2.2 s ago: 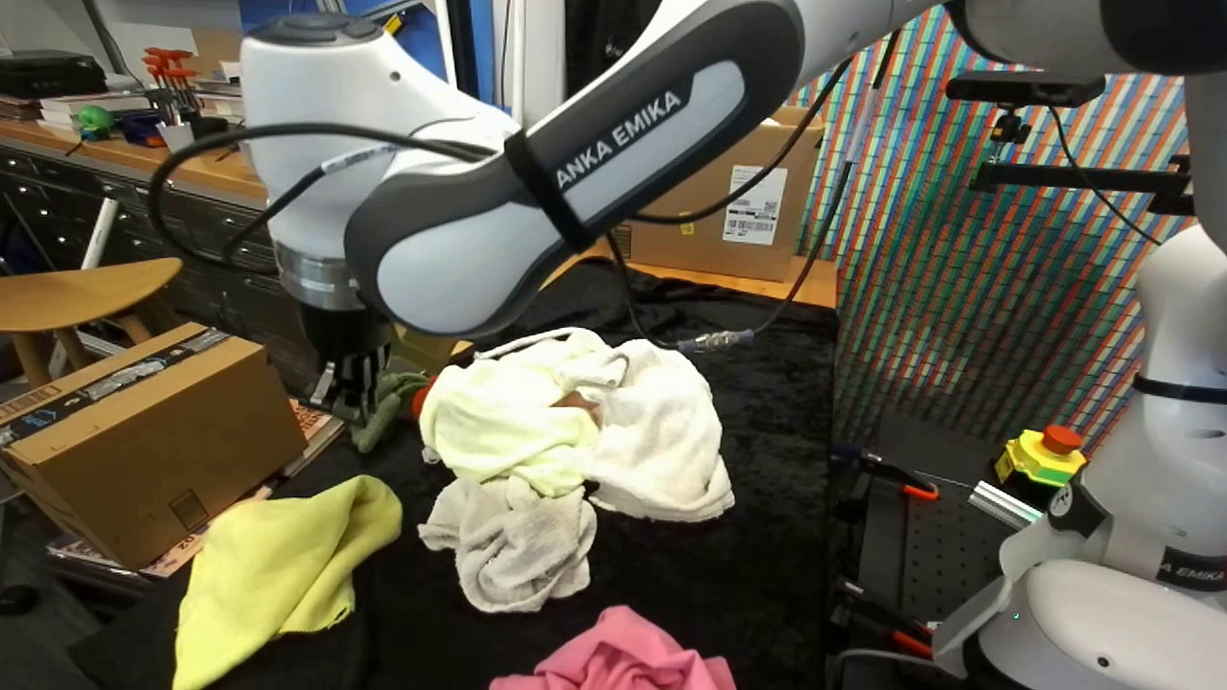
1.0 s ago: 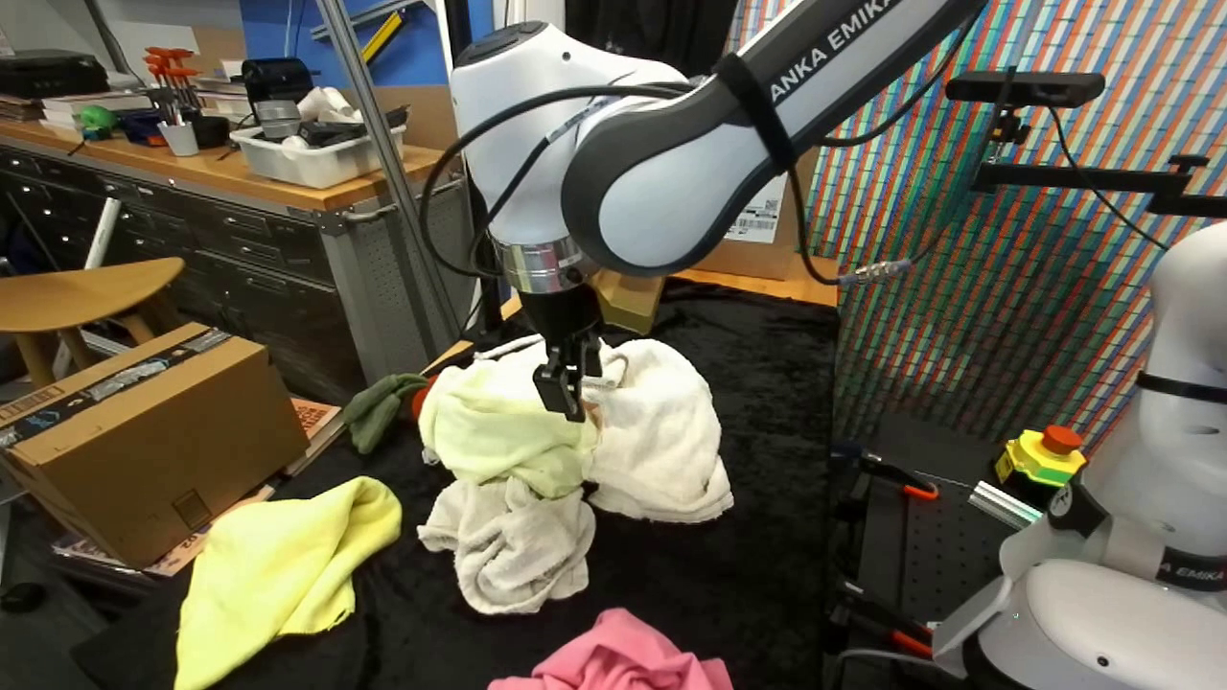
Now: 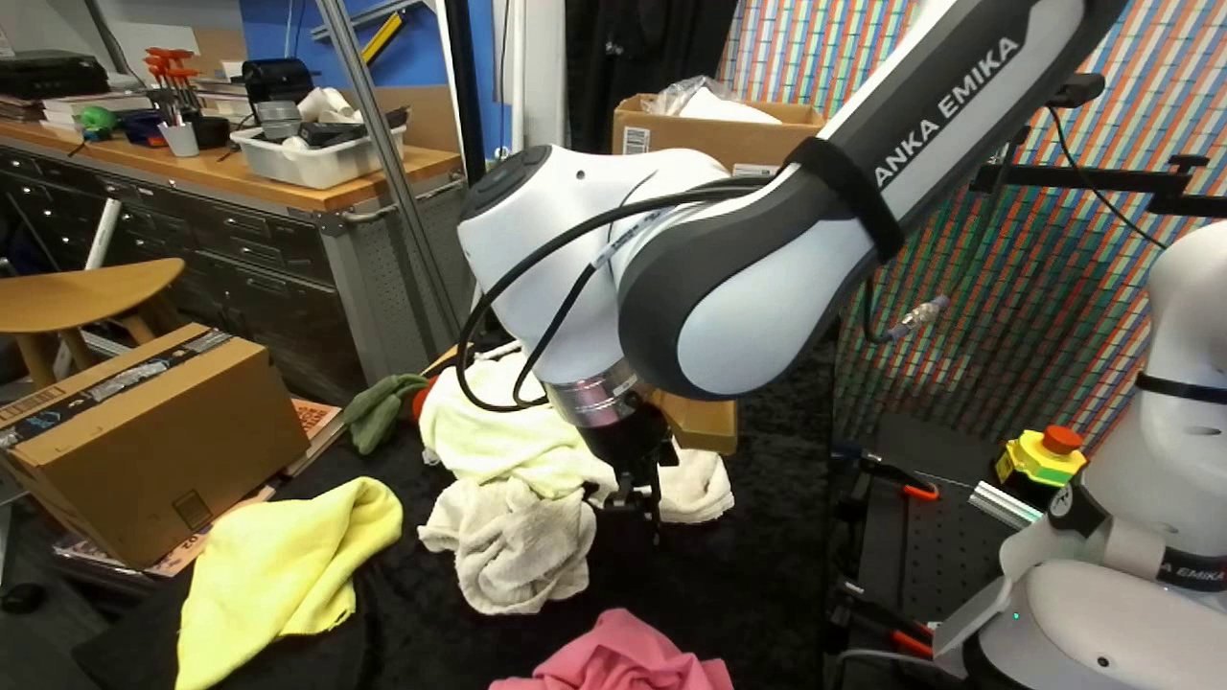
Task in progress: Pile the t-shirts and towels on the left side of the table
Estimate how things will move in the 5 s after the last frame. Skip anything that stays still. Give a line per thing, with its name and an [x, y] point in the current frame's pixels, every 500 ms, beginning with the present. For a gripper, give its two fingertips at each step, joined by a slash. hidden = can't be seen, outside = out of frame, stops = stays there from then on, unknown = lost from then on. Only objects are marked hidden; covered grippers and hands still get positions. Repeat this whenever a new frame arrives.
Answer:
gripper: [667, 462]/[659, 538] [670, 528]/[655, 621] [654, 582]/[628, 688] [653, 612]/outside [647, 635]/outside [656, 653]/outside [657, 668]/outside [639, 652]/outside [628, 646]/outside [621, 675]/outside [611, 678]/[610, 682]

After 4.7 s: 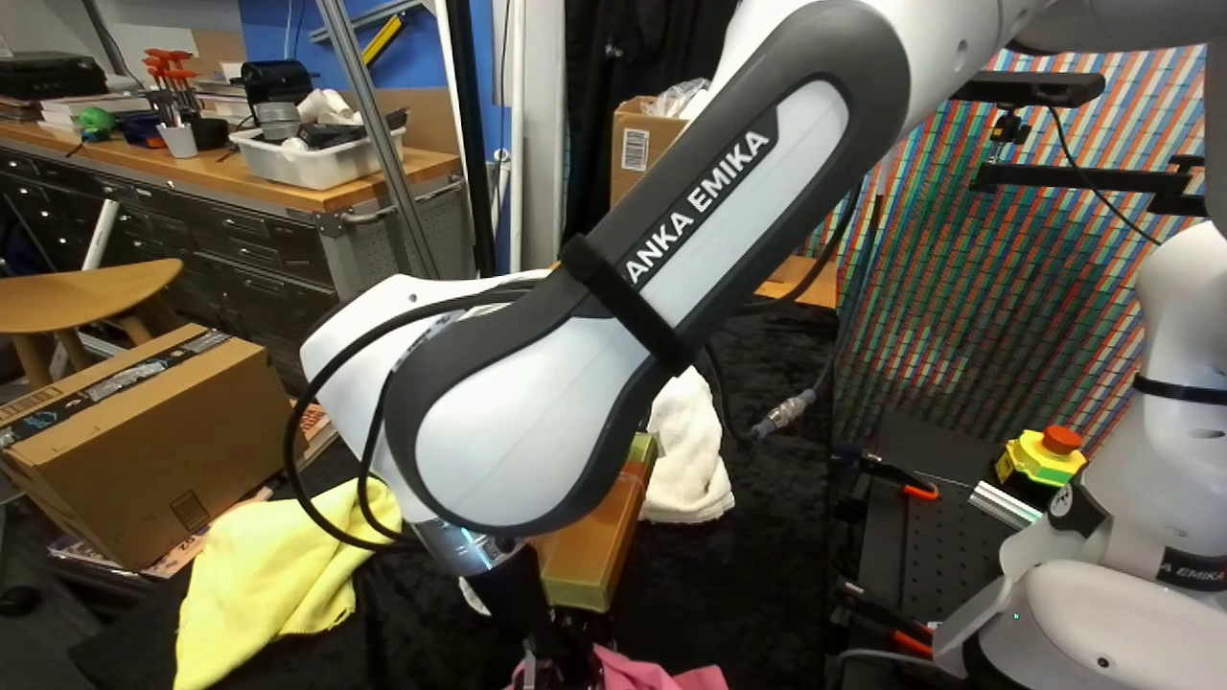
pink cloth: [623, 675] [593, 666] [541, 597] [488, 468] [446, 421] [425, 430] [403, 439] [390, 445] stops
gripper: [616, 685]/[615, 688] [596, 657]/[595, 661] [540, 523]/[538, 526] [485, 382]/[483, 383] [447, 344]/[444, 345] [399, 351]/[395, 351] [395, 371]/[390, 372] [418, 352]/[361, 367] [483, 344]/[410, 378] [563, 324]/[512, 375] [670, 303]/[631, 362]

